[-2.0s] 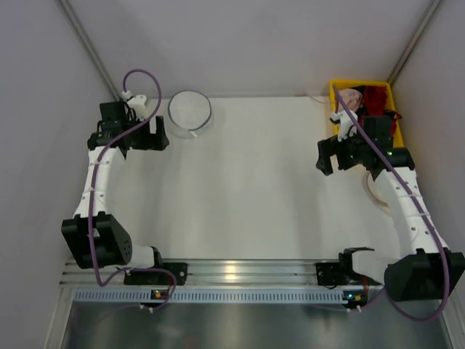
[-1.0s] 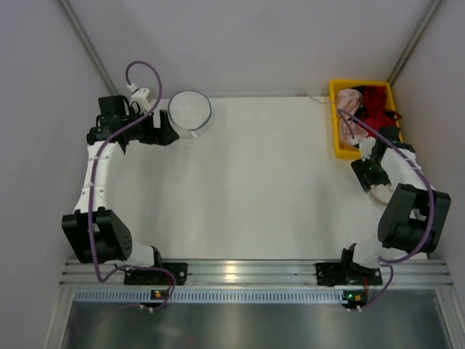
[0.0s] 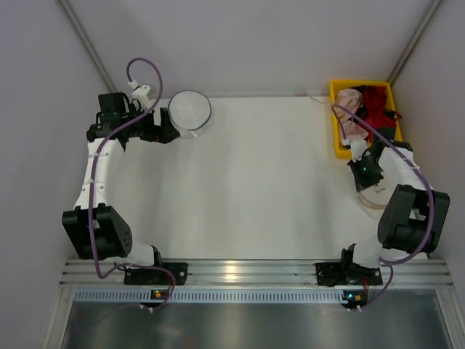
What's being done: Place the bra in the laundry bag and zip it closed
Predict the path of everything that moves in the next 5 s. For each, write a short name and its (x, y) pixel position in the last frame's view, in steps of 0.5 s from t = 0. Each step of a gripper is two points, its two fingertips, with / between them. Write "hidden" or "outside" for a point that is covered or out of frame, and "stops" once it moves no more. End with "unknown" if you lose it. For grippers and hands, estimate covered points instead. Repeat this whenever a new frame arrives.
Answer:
beige mesh laundry bag: (381, 188) (305, 181) (259, 181) (259, 181) (258, 177) (258, 166) (252, 145) (245, 152) stops
robot's left gripper: (160, 130)/(179, 134) (164, 136)/(183, 140) (192, 171)/(204, 171) (223, 192)/(233, 188) (238, 196)/(242, 193) (238, 179)/(238, 179) (221, 152)/(221, 152) (213, 159)/(213, 159) (206, 153)/(209, 152) (181, 121)/(200, 125) (171, 117)/(193, 123)
robot's right gripper: (357, 190)/(357, 190) (298, 167)/(298, 167) (266, 152)/(266, 152) (261, 148)/(261, 148) (260, 146)/(260, 146) (273, 133)/(273, 133) (290, 118)/(290, 118) (282, 136)/(283, 137) (280, 135)/(290, 136) (314, 113)/(331, 111) (382, 114)/(399, 117)

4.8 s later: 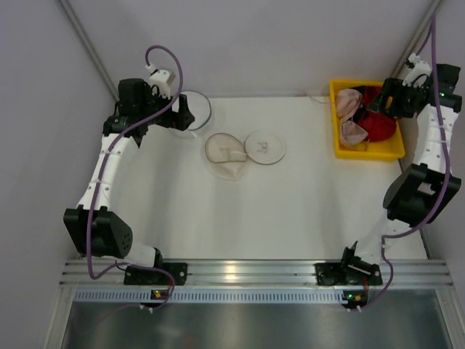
red lace bra: (378, 111) (378, 111) (378, 111) (377, 113) (387, 98) (397, 88) (373, 123) (320, 163) (286, 185) (280, 189) (282, 190)
robot's left gripper: (171, 112)/(194, 118) (171, 121)/(193, 126) (175, 128)/(196, 132) (175, 124)/(196, 127) (179, 120)/(200, 123) (180, 124)/(200, 128) (179, 126)/(199, 132) (177, 132)/(197, 139) (176, 143)/(196, 149) (193, 153)/(207, 162) (223, 161)/(235, 171)
robot's right gripper: (368, 108)/(386, 110) (384, 124)/(400, 126) (381, 106)/(396, 108) (374, 102)/(374, 102) (392, 71)/(392, 71) (428, 41)/(428, 41) (382, 105)/(382, 105) (283, 196)/(283, 196) (238, 206)/(238, 191) (284, 162)/(288, 153) (309, 155)/(320, 149)

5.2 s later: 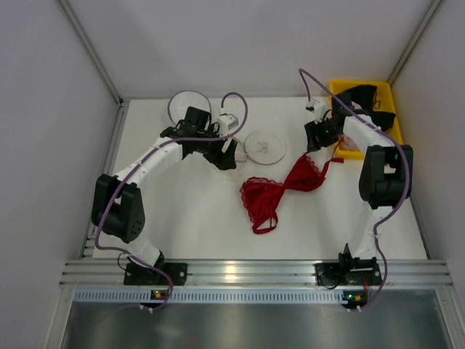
red lace bra: (282, 190) (279, 197) (278, 201) (278, 203) (278, 203) (278, 203) (278, 203) stops
robot's left gripper: (223, 156)/(236, 166) (218, 154)/(232, 165) (218, 153)/(231, 164) (224, 152)/(235, 164) (242, 214)/(241, 229) (242, 228)/(238, 240) (241, 231)/(241, 231) (251, 195)/(251, 195) (261, 195)/(261, 195) (258, 197)/(264, 202) (252, 184)/(265, 197)
robot's right gripper: (308, 151)/(317, 147) (299, 185)/(305, 182) (299, 165)/(307, 161) (332, 142)/(340, 136) (317, 172)/(323, 168) (321, 171)/(329, 167) (304, 173)/(312, 168) (297, 186)/(302, 182) (311, 192)/(311, 192) (338, 184)/(347, 180) (335, 179)/(344, 178)

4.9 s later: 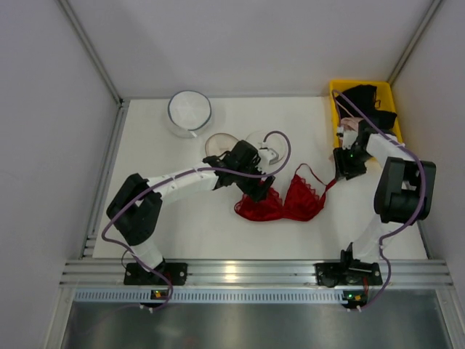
robot's left gripper: (253, 185)/(266, 198) (248, 174)/(262, 189) (237, 157)/(255, 171) (227, 157)/(245, 169) (228, 180)/(243, 188) (233, 203)/(241, 206) (239, 211)/(244, 210) (246, 206)/(246, 206) stops
robot's right gripper: (336, 180)/(345, 179) (334, 178)/(337, 178) (335, 158)/(335, 158) (289, 174)/(289, 174) (278, 205)/(280, 200) (308, 171)/(316, 167) (308, 183)/(314, 181) (307, 182)/(307, 182) (312, 182)/(319, 181) (314, 184)/(320, 185) (311, 184)/(311, 184)

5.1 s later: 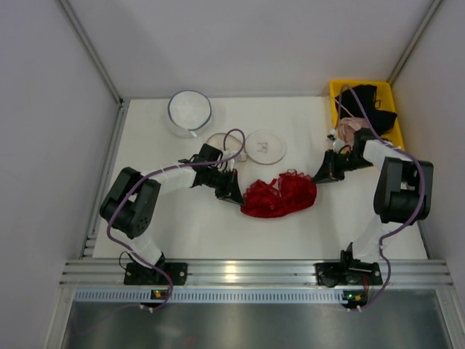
red lace bra: (280, 196) (270, 198) (266, 198) (263, 198) (262, 199) (262, 199) (263, 199) (264, 198) (267, 195) (270, 190) (275, 160)
robot's left gripper: (245, 204)/(245, 204) (246, 202)/(246, 202) (247, 199)/(247, 199) (244, 205)/(244, 205) (242, 205)/(242, 205) (245, 205)/(245, 205) (247, 203)/(247, 203) (250, 201)/(250, 201) (255, 196)/(255, 196) (248, 187)/(260, 180) (217, 141)/(228, 139)
robot's right gripper: (312, 182)/(312, 182) (284, 182)/(284, 182) (253, 190)/(253, 190) (241, 200)/(248, 200) (273, 177)/(276, 177) (262, 201)/(269, 199) (270, 185)/(284, 168) (253, 217)/(264, 195) (252, 215)/(262, 198) (266, 193)/(266, 193) (282, 161)/(282, 160)

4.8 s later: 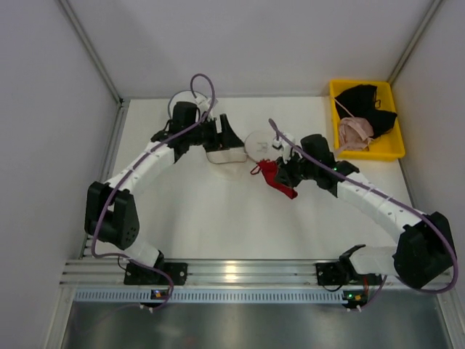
beige mesh laundry bag: (243, 153) (243, 153) (243, 153) (246, 155) (247, 157) (245, 159) (244, 161) (250, 163) (252, 157) (241, 156) (239, 156)
red lace bra: (276, 177) (274, 126) (259, 119) (252, 104) (238, 132) (233, 155) (231, 157) (229, 160) (237, 161) (239, 165) (238, 166)
robot's left gripper: (230, 148)/(244, 145) (202, 140)/(212, 138) (206, 147)/(212, 145) (213, 151)/(213, 151) (220, 154)/(220, 154) (218, 149)/(218, 149) (216, 137)/(216, 137) (219, 140)/(219, 140) (229, 155)/(229, 155) (231, 156)/(231, 156) (227, 153)/(227, 153)
robot's right gripper: (275, 178)/(276, 178) (275, 128)/(276, 128) (260, 119)/(260, 119) (254, 109)/(254, 109) (237, 129)/(237, 129) (232, 159)/(232, 159) (226, 171)/(226, 171) (226, 172)/(226, 172) (233, 161)/(233, 161) (225, 153)/(241, 160) (258, 135)/(275, 137)

